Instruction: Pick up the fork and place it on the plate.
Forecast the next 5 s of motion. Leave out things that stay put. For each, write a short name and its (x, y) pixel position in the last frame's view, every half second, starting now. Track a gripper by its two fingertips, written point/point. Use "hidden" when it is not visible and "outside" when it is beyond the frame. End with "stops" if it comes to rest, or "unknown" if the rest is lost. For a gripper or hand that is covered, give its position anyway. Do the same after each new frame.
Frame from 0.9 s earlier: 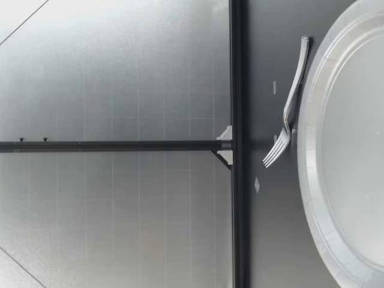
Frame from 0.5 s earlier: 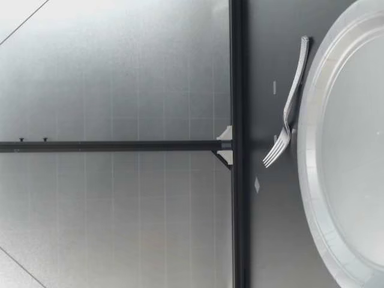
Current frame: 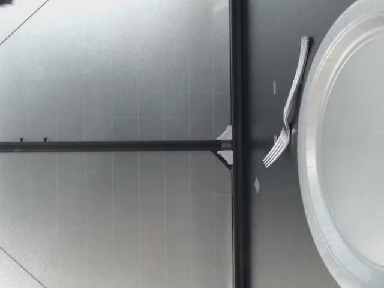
silver fork: (289, 106) (289, 106) (289, 106) (289, 106) (289, 105) (252, 118) (72, 180) (0, 216) (0, 230) (0, 237) (0, 247)
right gripper: outside (248, 111)/(243, 100) (265, 114)/(258, 102) (285, 113)/(277, 103) (292, 112)/(286, 105) (292, 110)/(289, 107) outside outside outside outside outside
left gripper: outside outside outside outside outside outside (67, 268)/(79, 260) (42, 249)/(57, 241) (29, 229)/(45, 221) (33, 223)/(45, 218) (37, 232)/(45, 228)

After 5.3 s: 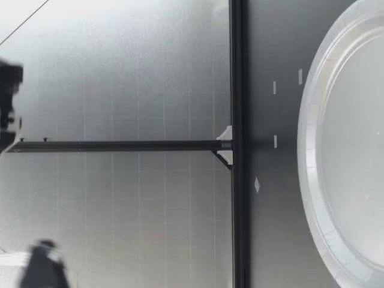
silver fork: (0, 259) (144, 266) (288, 272) (374, 275) (372, 272) (373, 274) stops
right gripper: outside outside outside (64, 94)/(81, 92) (68, 96)/(85, 94) (68, 97)/(85, 94) (44, 102)/(62, 101) (18, 108)/(34, 111) (40, 107)/(56, 110) (58, 106)/(73, 109) (70, 105)/(84, 108)
left gripper: (38, 247)/(47, 242) outside outside outside outside outside outside (67, 247)/(73, 244) (76, 268)/(82, 266) (83, 280)/(89, 279) (89, 279)/(95, 279)

